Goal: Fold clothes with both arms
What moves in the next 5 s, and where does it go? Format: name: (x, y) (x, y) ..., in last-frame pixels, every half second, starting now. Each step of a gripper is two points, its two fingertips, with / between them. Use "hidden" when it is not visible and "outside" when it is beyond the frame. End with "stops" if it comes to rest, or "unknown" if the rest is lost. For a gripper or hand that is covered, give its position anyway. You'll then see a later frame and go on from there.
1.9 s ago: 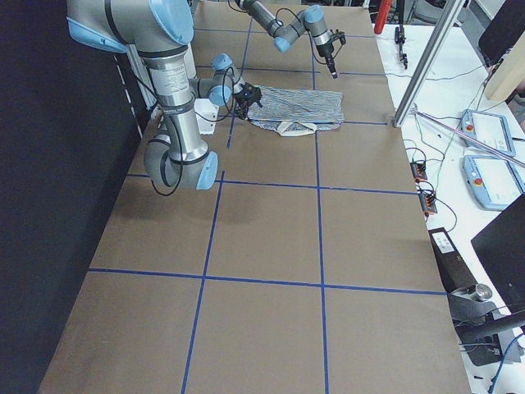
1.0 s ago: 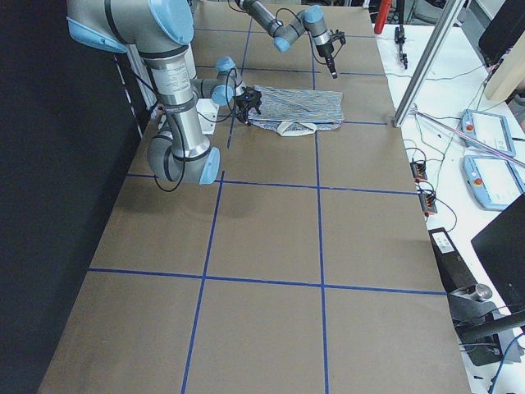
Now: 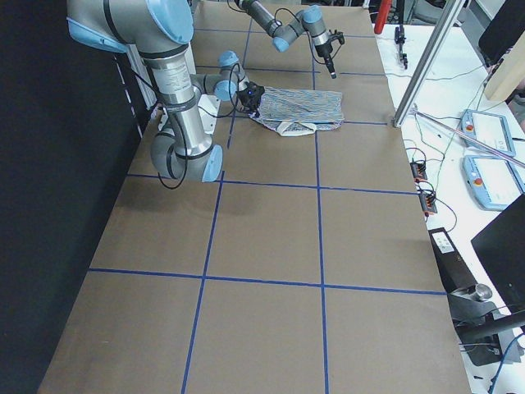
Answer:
striped shirt: (296, 109) (296, 109) (296, 110) (295, 110) (295, 110) (294, 110) (294, 110) (294, 110) (294, 110) (290, 111) (286, 112)
robot's left gripper: (334, 76)/(335, 80) (322, 77)/(323, 80) (285, 78)/(287, 80) (262, 85)/(264, 88) (256, 88)/(258, 91) (255, 90)/(256, 91) (254, 91)/(254, 93) (250, 94)/(251, 95) (249, 95)/(249, 95) (249, 89)/(249, 89) (246, 78)/(246, 78)
robot's right gripper: (258, 116)/(258, 116) (256, 117)/(256, 117) (254, 117)/(254, 118) (254, 118)/(253, 118) (254, 118)/(253, 118) (253, 118)/(253, 118) (253, 118)/(253, 118) (253, 118)/(253, 118) (253, 118)/(253, 118) (251, 116)/(250, 117) (244, 105)/(244, 105)

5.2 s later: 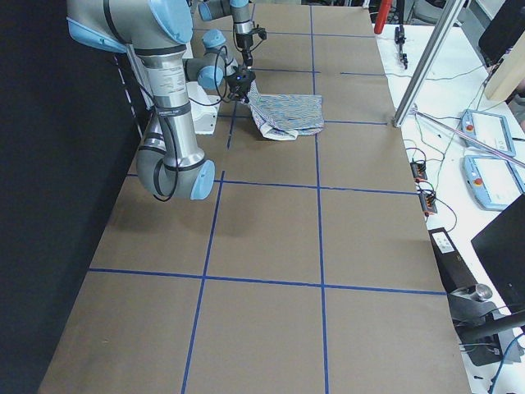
striped shirt: (284, 112) (290, 113) (296, 114) (300, 114) stops
robot's left gripper: (253, 75)/(253, 75) (285, 73)/(286, 73) (304, 77)/(304, 77) (322, 88)/(322, 88) (335, 80)/(337, 84) (320, 91)/(321, 92) (309, 106)/(309, 106) (321, 103)/(321, 104) (341, 93)/(341, 93) (344, 72)/(344, 72) (339, 64)/(339, 64)
robot's right gripper: (251, 102)/(251, 103) (290, 103)/(289, 103) (313, 109)/(312, 109) (332, 118)/(330, 120) (351, 112)/(339, 124) (338, 107)/(325, 121) (329, 110)/(316, 124) (328, 113)/(315, 127) (320, 114)/(307, 128) (301, 114)/(292, 125) (298, 121)/(297, 121)

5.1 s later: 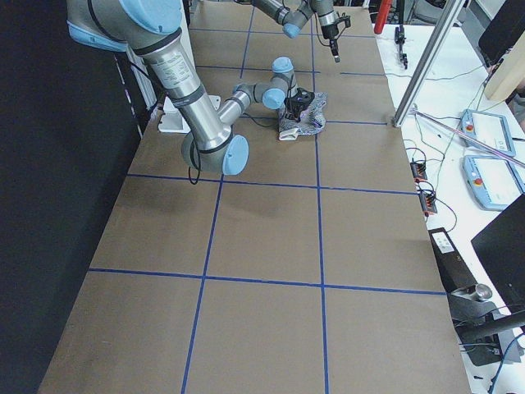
robot's left gripper: (338, 64)/(338, 64) (338, 63)/(338, 63) (336, 63)/(336, 63) (334, 60)/(334, 60) (331, 41)/(331, 41) (328, 9)/(328, 9) outside outside outside outside outside
robot's right gripper: (299, 122)/(299, 122) (316, 123)/(316, 123) (335, 124)/(335, 124) (349, 129)/(349, 129) (348, 161)/(348, 161) (334, 216)/(334, 216) (297, 268)/(297, 268) (281, 257)/(282, 276) (283, 243)/(284, 270) (288, 237)/(290, 265) (290, 237)/(292, 264)

